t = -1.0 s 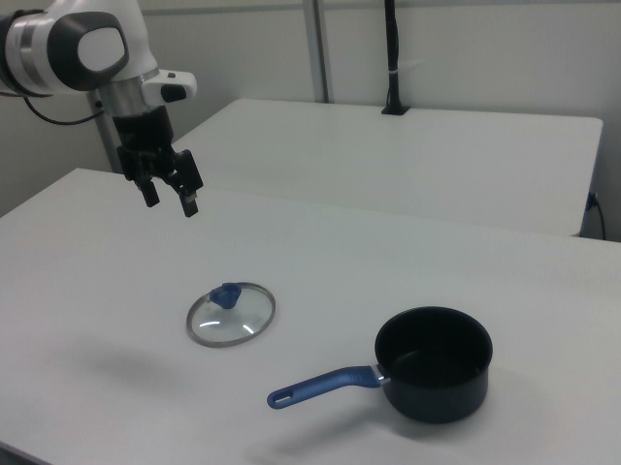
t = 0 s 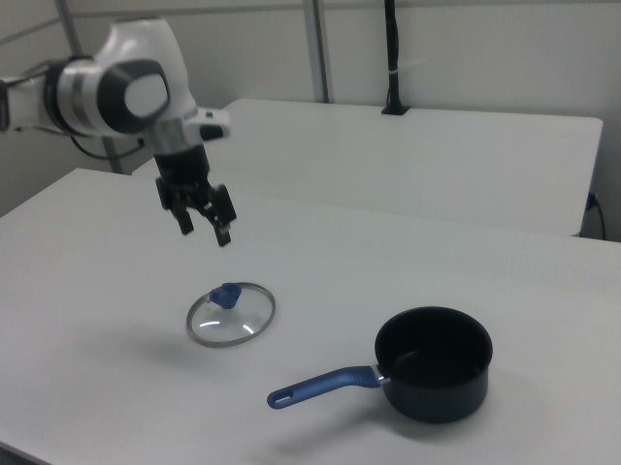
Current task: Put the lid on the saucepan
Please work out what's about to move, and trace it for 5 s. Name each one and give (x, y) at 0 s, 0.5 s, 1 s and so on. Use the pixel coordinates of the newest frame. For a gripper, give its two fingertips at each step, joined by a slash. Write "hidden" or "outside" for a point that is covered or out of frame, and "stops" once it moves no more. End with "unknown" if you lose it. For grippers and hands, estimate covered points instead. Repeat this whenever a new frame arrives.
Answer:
glass lid with blue knob: (231, 313) (231, 313) (231, 313) (231, 313) (245, 295) (262, 272) (280, 250) (365, 276) (395, 298) (411, 317) (427, 336)
gripper: (226, 245)/(192, 235) (241, 282)/(211, 269) (238, 297)/(211, 281) (239, 300)/(215, 285) (240, 306)/(218, 292) (238, 305)/(221, 293) (276, 243)/(257, 232) (374, 263)/(348, 251) (435, 303)/(407, 289) (437, 317)/(408, 301) (441, 328)/(413, 311)

